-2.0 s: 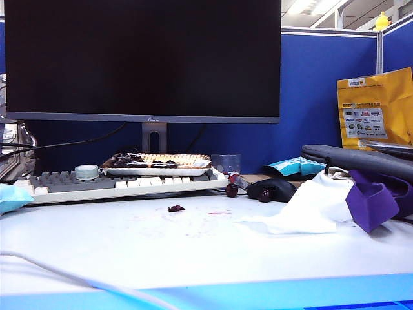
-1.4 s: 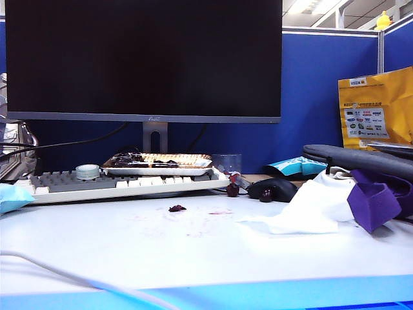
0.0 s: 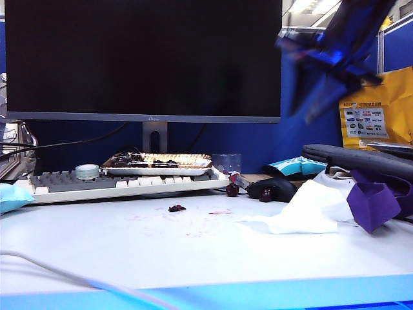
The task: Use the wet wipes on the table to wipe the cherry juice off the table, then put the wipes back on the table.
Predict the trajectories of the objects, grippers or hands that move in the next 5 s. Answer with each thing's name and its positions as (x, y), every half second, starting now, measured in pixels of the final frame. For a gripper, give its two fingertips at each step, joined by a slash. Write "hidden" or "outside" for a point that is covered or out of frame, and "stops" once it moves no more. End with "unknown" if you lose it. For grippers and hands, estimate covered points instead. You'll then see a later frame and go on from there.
white wet wipe: (302, 212) (302, 212) (300, 214) (295, 220) (270, 213) (226, 209) (183, 215) (207, 211) (152, 228) (211, 214) (147, 230)
robot's right gripper: (288, 113)/(304, 119) (288, 163)/(311, 169) (299, 189)/(322, 193) (302, 221)/(316, 223) (276, 226)/(277, 226) (210, 206)/(211, 205) (194, 215)/(195, 215) (217, 221)/(218, 221) (164, 226)/(165, 227) (239, 223)/(240, 223) (152, 230)/(153, 231)

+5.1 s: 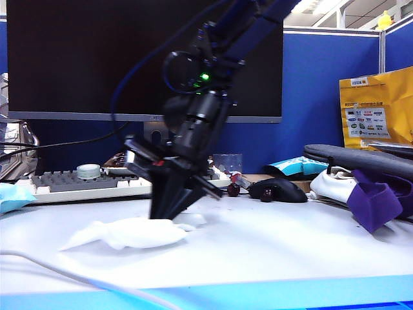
white wet wipe: (137, 232) (177, 210) (169, 207) (169, 203) (165, 202) (177, 202) (177, 207) (159, 215) (209, 202) (192, 200) (178, 200)
robot's right gripper: (148, 231)/(149, 232) (198, 213)/(199, 213) (148, 216)/(149, 216) (177, 207)/(178, 207) (174, 206)/(175, 206) (144, 219)/(145, 219) (229, 210)/(230, 210) (159, 221)/(160, 222) (243, 214)/(244, 214) (167, 218)/(168, 218) (187, 205)/(187, 205)

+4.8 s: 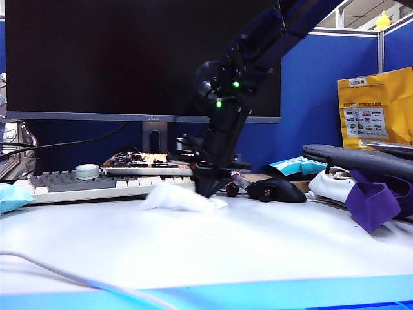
white wet wipe: (183, 199) (172, 202) (190, 205) (210, 206) (190, 211) (163, 211) (139, 210) (154, 205) (103, 231) (176, 213) (177, 218)
robot's right gripper: (199, 207)/(200, 207) (153, 212)/(154, 212) (234, 211)/(235, 211) (185, 224)/(186, 224) (249, 217)/(250, 217) (170, 218)/(171, 219) (166, 209)/(167, 209) (151, 214)/(152, 214) (125, 226)/(126, 226) (183, 218)/(183, 218) (184, 226)/(185, 226)

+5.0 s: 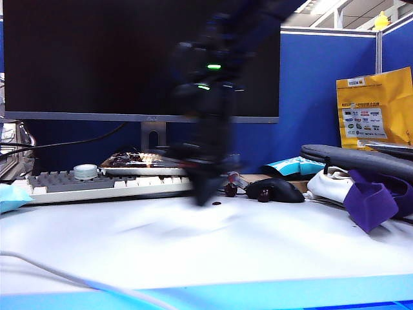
white wet wipe: (177, 218) (170, 233) (246, 212) (163, 209) (129, 208) (116, 207) (71, 222) (137, 208) (156, 207) (192, 206) (162, 213)
dark red cherry pulp chunk: hidden (194, 202) (194, 202) (194, 202) (181, 202) (180, 205) (185, 205) (193, 203) (195, 202) hidden hidden
robot's right gripper: (186, 225)/(187, 225) (176, 239)/(178, 239) (250, 223)/(251, 223) (140, 222)/(141, 222) (129, 206)/(130, 206) (147, 208)/(148, 207) (80, 225)/(81, 225) (174, 208)/(175, 208) (115, 223)/(116, 223) (221, 217)/(222, 216) (147, 223)/(148, 224)

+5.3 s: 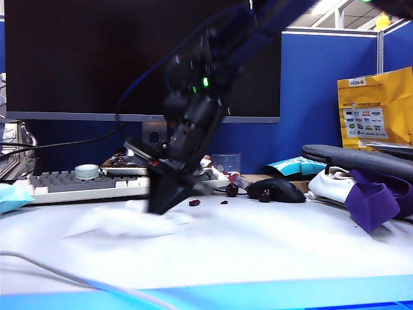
white wet wipe: (129, 220) (206, 206) (167, 218) (174, 217) (198, 206) (172, 202) (181, 203) (193, 208) (201, 214) (181, 222) (265, 209)
dark red cherry pulp chunk: (194, 203) hidden (194, 203) hidden hidden (194, 203) hidden hidden hidden (220, 207) (220, 207)
robot's right gripper: (150, 227)/(151, 227) (236, 218)/(237, 218) (145, 229)/(147, 229) (198, 225)/(199, 225) (226, 220)/(227, 220) (195, 209)/(195, 209) (182, 209)/(183, 209) (230, 219)/(231, 219) (242, 222)/(243, 222) (183, 230)/(184, 231) (280, 223)/(281, 222)

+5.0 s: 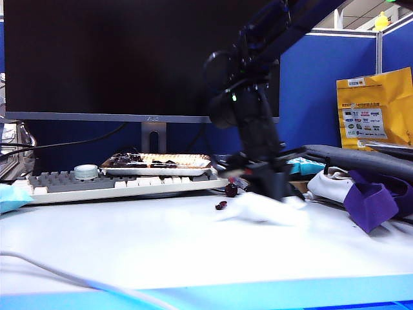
white wet wipe: (265, 209) (265, 208) (184, 216) (235, 216) (242, 210) (238, 211) (226, 216) (258, 212) (194, 223) (233, 215) (244, 213)
dark red cherry pulp chunk: (220, 207) (220, 207) hidden hidden (210, 207) hidden hidden (210, 207) hidden (210, 207) (210, 207)
robot's right gripper: (279, 223)/(280, 222) (283, 221)/(284, 221) (190, 220)/(191, 221) (244, 197)/(245, 197) (242, 205)/(242, 205) (239, 219)/(240, 219) (241, 223)/(242, 223) (286, 218)/(286, 218) (200, 219)/(200, 220) (217, 228)/(218, 227) (139, 239)/(140, 240)

